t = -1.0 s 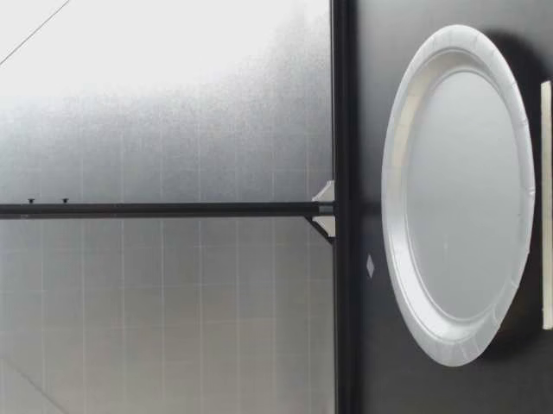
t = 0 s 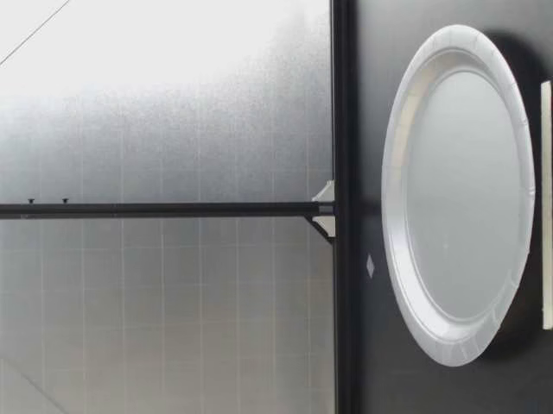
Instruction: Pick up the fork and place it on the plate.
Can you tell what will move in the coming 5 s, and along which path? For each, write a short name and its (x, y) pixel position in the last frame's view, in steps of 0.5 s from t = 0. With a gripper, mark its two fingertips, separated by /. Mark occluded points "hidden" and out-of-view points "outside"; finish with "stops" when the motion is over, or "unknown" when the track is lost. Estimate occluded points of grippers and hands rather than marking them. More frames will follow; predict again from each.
clear plastic fork: hidden hidden hidden hidden hidden hidden hidden hidden hidden (414, 318) (30, 410)
robot gripper: outside outside outside outside (397, 2)/(387, 17) (527, 56)/(491, 91) outside outside outside (527, 280)/(493, 280) outside

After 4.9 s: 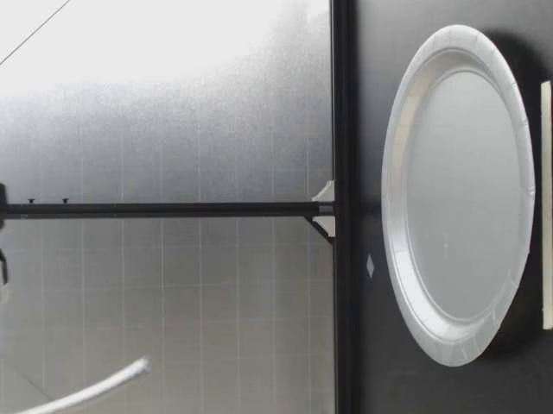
clear plastic fork: (30, 410) hidden hidden hidden hidden (396, 365) (448, 389) (462, 394) (471, 401) (478, 407) (478, 407)
robot gripper: outside outside outside outside outside (271, 127)/(288, 122) (228, 99)/(250, 98) (223, 109)/(243, 109) (177, 118)/(199, 122) (129, 126)/(152, 134) (92, 129)/(114, 141)

